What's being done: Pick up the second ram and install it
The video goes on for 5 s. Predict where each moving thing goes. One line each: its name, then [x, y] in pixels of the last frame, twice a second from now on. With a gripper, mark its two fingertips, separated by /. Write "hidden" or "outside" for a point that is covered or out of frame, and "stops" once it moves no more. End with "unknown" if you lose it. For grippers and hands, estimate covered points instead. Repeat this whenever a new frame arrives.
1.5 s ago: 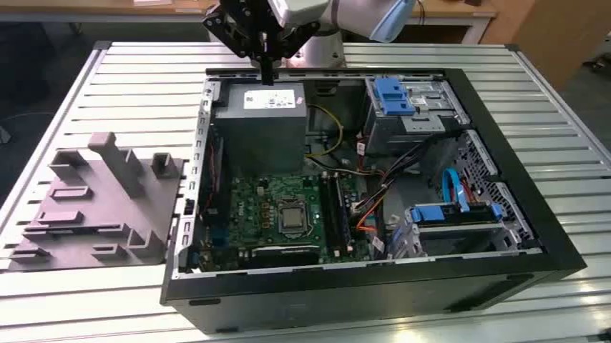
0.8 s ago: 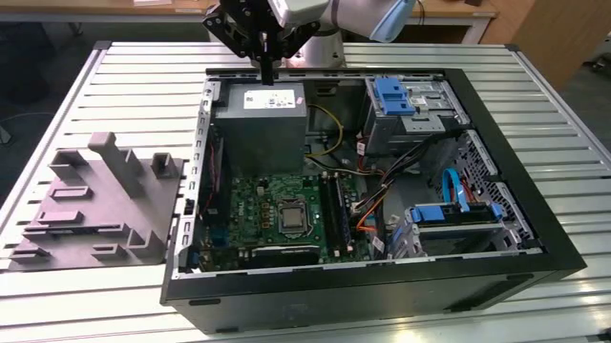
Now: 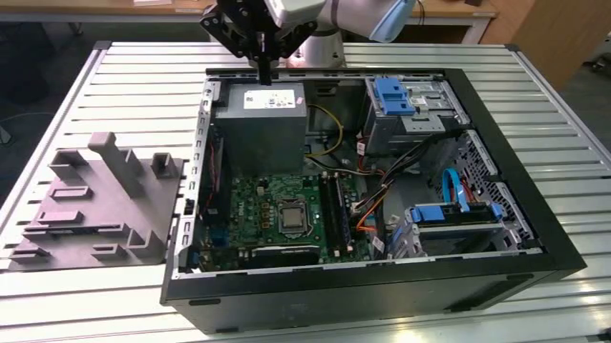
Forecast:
gripper: [267, 88]/[267, 88] [262, 88]/[261, 88] [255, 88]/[255, 88] [247, 89]/[247, 89] [238, 89]/[237, 89] [228, 90]/[228, 90] [219, 90]/[219, 90] [209, 90]/[209, 90] [197, 91]/[196, 91] [184, 91]/[184, 91] [171, 92]/[171, 92]

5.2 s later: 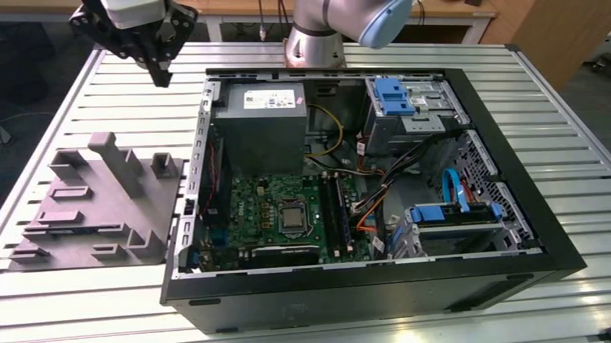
gripper: [166, 92]/[166, 92] [152, 92]/[152, 92] [136, 93]/[136, 93] [120, 94]/[120, 94] [104, 94]/[104, 94] [90, 95]/[90, 95] [82, 96]/[81, 96] [74, 99]/[74, 99] [66, 102]/[66, 102] [61, 106]/[61, 106] [61, 106]/[61, 106]

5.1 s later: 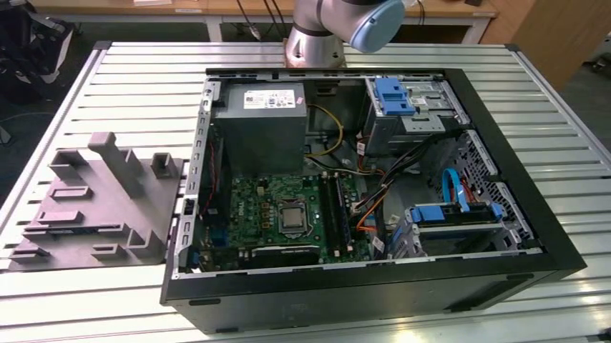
gripper: [61, 106]/[61, 106] [61, 111]/[61, 111] [61, 119]/[61, 119] [59, 127]/[59, 127] [58, 134]/[58, 134] [56, 141]/[56, 141] [53, 148]/[52, 148] [48, 155]/[48, 155] [45, 163]/[45, 163] [43, 170]/[43, 170] [41, 177]/[41, 177]

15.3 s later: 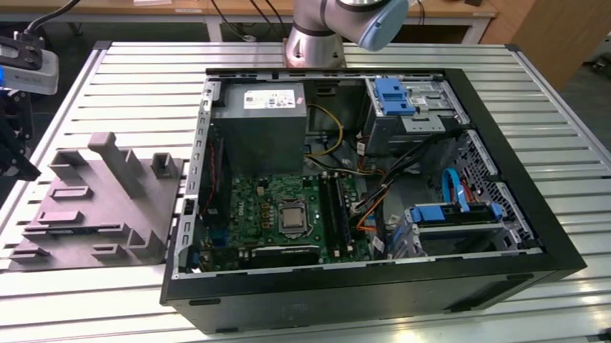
gripper: [36, 188]/[36, 188] [37, 189]/[37, 189] [39, 192]/[39, 192] [42, 196]/[42, 196] [45, 199]/[45, 199] [47, 202]/[47, 202] [49, 206]/[49, 206] [51, 210]/[51, 210] [54, 215]/[53, 215] [57, 219]/[57, 219] [60, 222]/[60, 222]

